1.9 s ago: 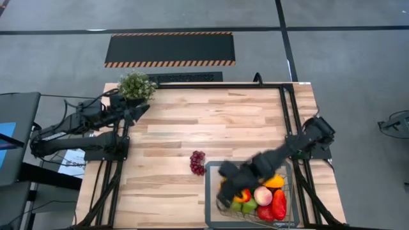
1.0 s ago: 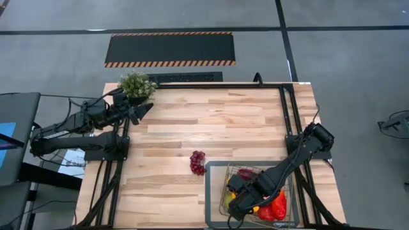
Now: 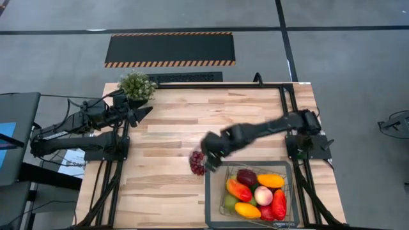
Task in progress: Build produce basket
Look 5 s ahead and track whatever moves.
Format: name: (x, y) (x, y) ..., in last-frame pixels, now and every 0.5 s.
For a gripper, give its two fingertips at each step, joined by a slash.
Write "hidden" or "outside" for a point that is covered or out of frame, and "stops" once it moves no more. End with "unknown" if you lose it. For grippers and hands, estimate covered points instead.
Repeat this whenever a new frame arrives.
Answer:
bunch of red grapes: (197, 163) (196, 164) (195, 166) (189, 169) (187, 169) (187, 169) (186, 167) (184, 162) (194, 166) (218, 187) (235, 200)
robot's right gripper: (211, 163)/(219, 152) (193, 160)/(202, 153) (192, 163)/(201, 157) (190, 159)/(192, 158) (190, 163)/(191, 161) (185, 168)/(184, 154) (191, 169)/(191, 157) (192, 161)/(192, 161) (193, 160)/(193, 160) (231, 185)/(231, 185) (245, 200)/(246, 198)

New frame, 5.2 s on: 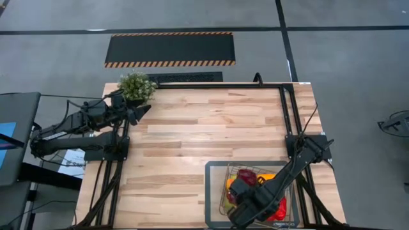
robot's left gripper: (146, 100)/(152, 106) (150, 105)/(154, 109) (138, 93)/(139, 98) (109, 78)/(108, 88) (105, 92)/(104, 103) (129, 104)/(129, 113) (143, 103)/(144, 109) (154, 111)/(156, 115) (155, 113)/(156, 116) (152, 112)/(148, 125) (156, 117)/(154, 131)
robot's right gripper: (244, 200)/(246, 198) (240, 201)/(248, 190) (236, 145)/(244, 133) (271, 101)/(278, 90) (284, 94)/(292, 83) (275, 111)/(279, 105) (268, 124)/(272, 117) (263, 131)/(266, 125) (261, 127)/(265, 122) (277, 150)/(270, 136) (270, 140)/(266, 127)

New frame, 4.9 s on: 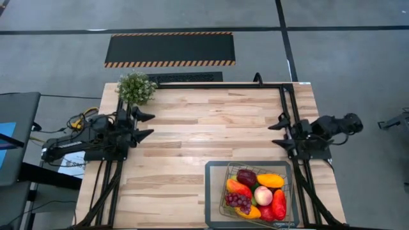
robot's right gripper: (272, 140)/(268, 127) (262, 139)/(260, 128) (257, 139)/(256, 128) stops

